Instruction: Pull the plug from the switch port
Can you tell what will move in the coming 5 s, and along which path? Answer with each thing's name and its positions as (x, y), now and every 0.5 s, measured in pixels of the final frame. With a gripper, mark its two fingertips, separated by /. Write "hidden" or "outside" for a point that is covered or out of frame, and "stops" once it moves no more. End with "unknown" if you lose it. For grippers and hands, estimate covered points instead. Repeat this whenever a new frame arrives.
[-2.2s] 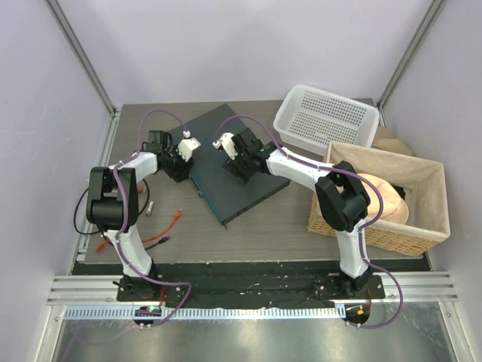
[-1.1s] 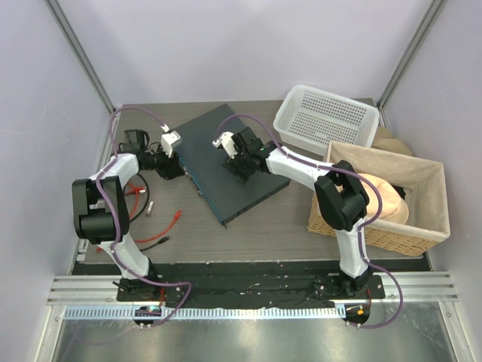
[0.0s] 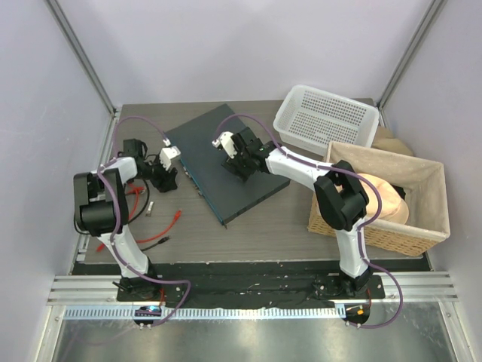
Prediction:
white plastic basket: (326, 121) (326, 121) (326, 121) (326, 121) (326, 121) (326, 121) (326, 121) (326, 121) (320, 118) (310, 116) (311, 120)
robot's left gripper: (171, 178)/(177, 187) (173, 167)/(178, 178) (173, 159)/(180, 168) (180, 163)/(186, 174) (183, 167)/(188, 178) (185, 171)/(186, 174) (182, 126)/(184, 128) (173, 120)/(173, 120) (164, 138)/(164, 138) (165, 169)/(165, 169) (164, 149)/(164, 149)
robot's right gripper: (240, 177)/(251, 162) (241, 175)/(252, 162) (251, 159)/(265, 148) (255, 157)/(268, 146) (255, 158)/(268, 146) (254, 158)/(268, 145) (260, 131)/(275, 120) (277, 132)/(285, 126) (269, 139)/(276, 132) (270, 156)/(276, 148) (270, 148)/(271, 146)

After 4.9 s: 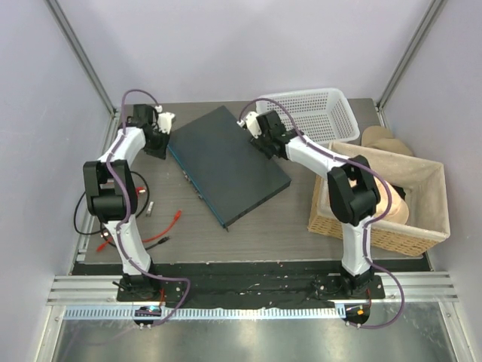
dark network switch: (227, 164) (227, 164) (227, 164) (227, 164) (227, 164) (223, 172) (216, 191) (212, 201) stops
white plastic basket: (308, 118) (319, 127) (330, 127) stops
small silver plug: (198, 193) (197, 193) (197, 193) (197, 193) (197, 193) (195, 203) (188, 225) (185, 238) stops
robot's left gripper: (164, 157)/(164, 157) (167, 125)/(167, 125) (169, 132)/(169, 132) (168, 132)/(168, 132) (168, 133)/(168, 133) (163, 142)/(163, 142) (158, 162)/(158, 162) (160, 150)/(181, 160) (152, 210)/(169, 226) (153, 213)/(166, 225) (162, 212)/(171, 224)
robot's right gripper: (267, 150)/(275, 141) (279, 156)/(280, 154) (282, 148)/(291, 140) (269, 145)/(270, 144) (270, 146)/(270, 146) (265, 159)/(265, 159) (251, 176)/(251, 176) (251, 181)/(252, 180) (254, 178)/(255, 177) (255, 180)/(256, 179) (257, 182)/(258, 180)

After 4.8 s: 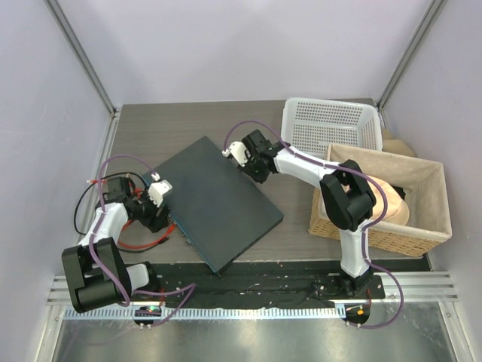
robot's left gripper: (158, 213)/(169, 224) (164, 211)/(172, 225) (165, 212)/(173, 223) (170, 219)/(173, 222) (161, 219)/(161, 219) (163, 221)/(168, 228) (165, 215)/(171, 223) (166, 217)/(171, 225) (166, 218)/(172, 226) (170, 223)/(170, 223) (161, 221)/(162, 222)

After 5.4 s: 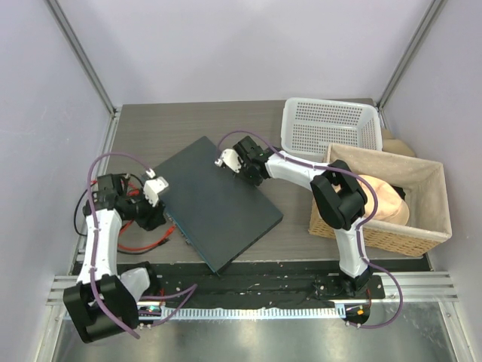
dark network switch: (212, 201) (212, 201) (212, 201) (212, 201) (212, 201) (214, 201) (224, 196) (238, 190) stops
small silver plug: (185, 238) (185, 238) (185, 238) (185, 238) (185, 238) (185, 236) (191, 225) (197, 210) stops
robot's left gripper: (160, 214)/(167, 221) (161, 217)/(169, 222) (150, 205)/(170, 200) (146, 230)/(168, 215) (154, 203)/(155, 203) (156, 206)/(156, 206) (176, 174)/(177, 173) (168, 188)/(182, 181) (182, 214)/(193, 206) (185, 212)/(194, 205) (188, 210)/(197, 204)
robot's right gripper: (253, 182)/(255, 179) (251, 181)/(255, 173) (250, 181)/(254, 172) (241, 185)/(247, 175) (233, 180)/(239, 171) (235, 181)/(241, 172) (241, 183)/(248, 174) (244, 182)/(251, 172) (247, 187)/(253, 177) stops

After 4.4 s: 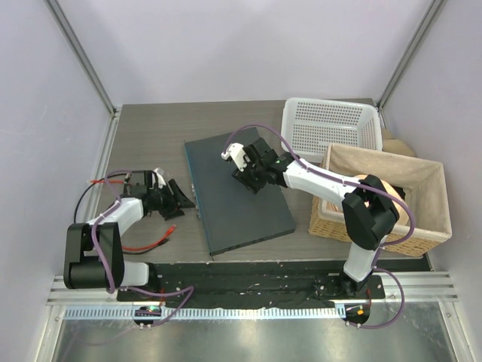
small silver plug: (197, 210) (197, 210) (197, 210) (196, 211) (185, 213) (180, 214) (180, 214) (180, 214) hidden hidden (144, 214)
robot's left gripper: (184, 212)/(193, 205) (188, 211)/(197, 204) (187, 210)/(196, 204) (182, 209)/(196, 204) (161, 215)/(179, 210) (161, 185)/(182, 192) (174, 203)/(176, 217) (180, 207)/(180, 218) (173, 205)/(174, 208) (141, 206)/(160, 215) (162, 189)/(182, 186)
robot's right gripper: (248, 188)/(254, 178) (248, 188)/(254, 179) (248, 188)/(254, 179) (248, 188)/(254, 179) (250, 184)/(256, 175) (251, 183)/(257, 174) (252, 182)/(258, 172) (269, 142)/(278, 134) (287, 136)/(297, 128) (284, 136)/(295, 128) (285, 140)/(297, 133)

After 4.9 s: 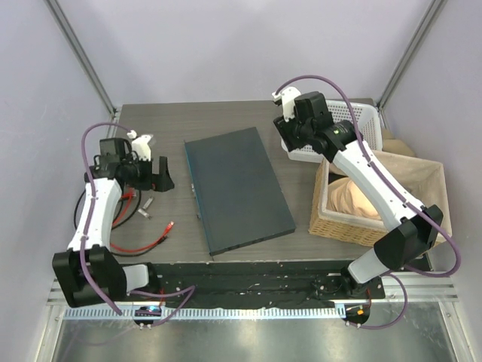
robot's left gripper: (152, 184)/(174, 186) (179, 210)/(192, 204) (189, 219)/(200, 214) (182, 218)/(199, 215) (152, 220)/(175, 222) (180, 207)/(194, 202) (187, 218)/(199, 211) stops
robot's right gripper: (284, 140)/(296, 133) (282, 142)/(294, 135) (283, 146)/(295, 139) (284, 147)/(296, 141) (286, 153)/(298, 146) (287, 158)/(298, 151) stops

